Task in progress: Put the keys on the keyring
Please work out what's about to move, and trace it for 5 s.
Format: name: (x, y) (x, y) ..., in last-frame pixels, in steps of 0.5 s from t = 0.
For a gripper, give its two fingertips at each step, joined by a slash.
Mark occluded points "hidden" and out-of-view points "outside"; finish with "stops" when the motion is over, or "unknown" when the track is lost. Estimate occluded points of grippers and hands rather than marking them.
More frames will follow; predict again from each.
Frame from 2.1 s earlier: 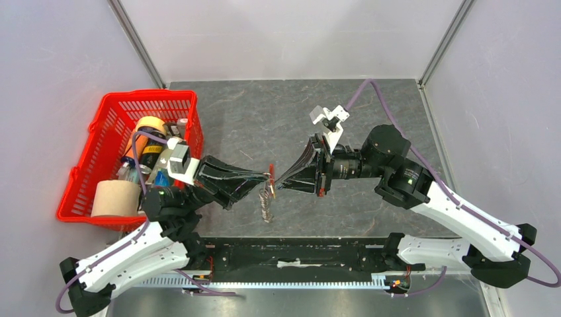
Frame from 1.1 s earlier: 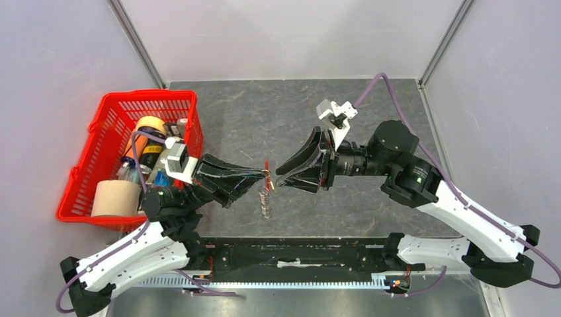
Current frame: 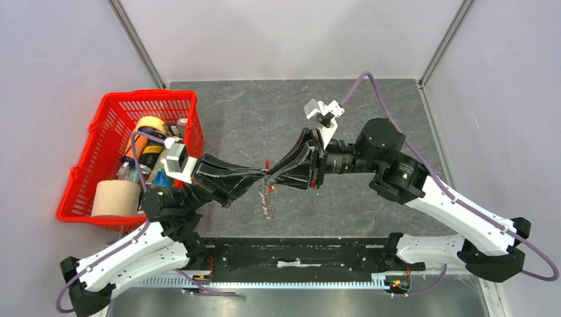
metal keyring holder with red handle: (266, 189) (266, 189) (267, 190) (274, 201) (285, 223) (293, 231) (291, 233) (284, 231) (284, 233) (289, 236) (284, 232)
key with yellow tag: (272, 186) (273, 186) (272, 186) (282, 197) (295, 220) (299, 229) (295, 229) (292, 229) (292, 229) (292, 229) (286, 224)
robot's left gripper: (264, 170)/(264, 170) (265, 171)/(265, 171) (264, 170)/(264, 170) (254, 179)/(252, 190) (271, 192)/(270, 202) (282, 205)/(281, 215) (287, 211)/(286, 217) (286, 215)/(286, 219) (287, 217)/(287, 217) (287, 218)/(287, 218) (281, 212)/(281, 212)
robot's right gripper: (266, 178)/(266, 173) (265, 177)/(265, 174) (265, 175)/(265, 175) (282, 187)/(282, 187) (290, 215)/(290, 215) (292, 223)/(292, 223) (289, 221)/(289, 221) (287, 220)/(287, 220) (287, 221)/(287, 221) (287, 222)/(287, 222) (296, 215)/(296, 202)

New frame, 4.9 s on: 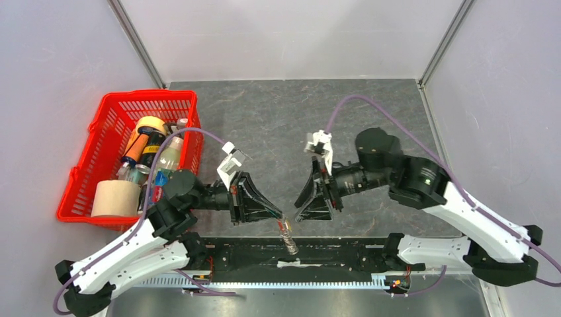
metal keyring holder with red handle: (286, 235) (272, 209) (258, 196) (258, 199) (259, 195) (258, 185) (255, 187) (255, 191) (262, 192) (259, 185) (257, 193)
key with yellow tag: (288, 226) (275, 209) (265, 192) (262, 182) (260, 180) (259, 183) (263, 183) (260, 183) (262, 186) (260, 181) (258, 181)
robot's left gripper: (282, 214)/(282, 214) (270, 198)/(270, 198) (255, 181)/(255, 181) (251, 172)/(251, 172) stops
robot's right gripper: (294, 217)/(294, 205) (291, 202)/(291, 189) (280, 182)/(280, 170) (264, 169)/(264, 161) (261, 170)/(261, 163) (260, 169)/(260, 169) (261, 172)/(261, 172) (261, 175)/(261, 175) (260, 175)/(260, 175) (264, 177)/(264, 168) (260, 176)/(260, 167)

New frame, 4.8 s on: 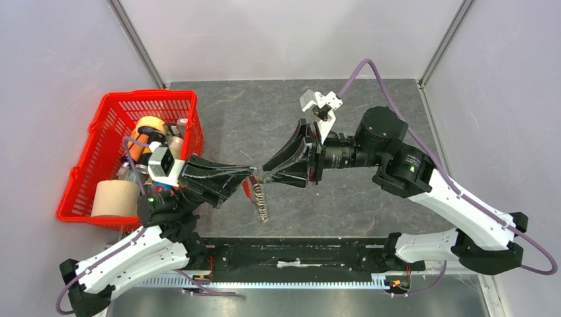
metal keyring holder with red handle: (257, 194) (259, 191) (261, 184) (269, 187) (277, 182) (282, 183) (281, 168) (277, 161) (282, 165) (289, 166) (293, 167)
key with yellow tag: (258, 180) (259, 181) (266, 183) (273, 183) (279, 179) (285, 178) (284, 162) (285, 153) (299, 164) (310, 168) (314, 171)
robot's left gripper: (251, 168)/(251, 168) (252, 167)/(252, 167) (255, 166)/(255, 166) (257, 169)/(257, 169) (251, 168)/(251, 176) (257, 170)/(258, 177) (256, 172)/(257, 179) (254, 172)/(256, 178) (255, 171)/(257, 178) (257, 170)/(260, 176) (257, 168)/(260, 173)
robot's right gripper: (262, 176)/(262, 166) (258, 176)/(258, 169) (257, 172)/(257, 172) (263, 172)/(263, 172) (278, 166)/(278, 166) (283, 167)/(283, 167) (285, 152)/(285, 152) (281, 151)/(281, 151) (298, 169)/(298, 169) (313, 166)/(315, 166) (312, 158)/(327, 158)

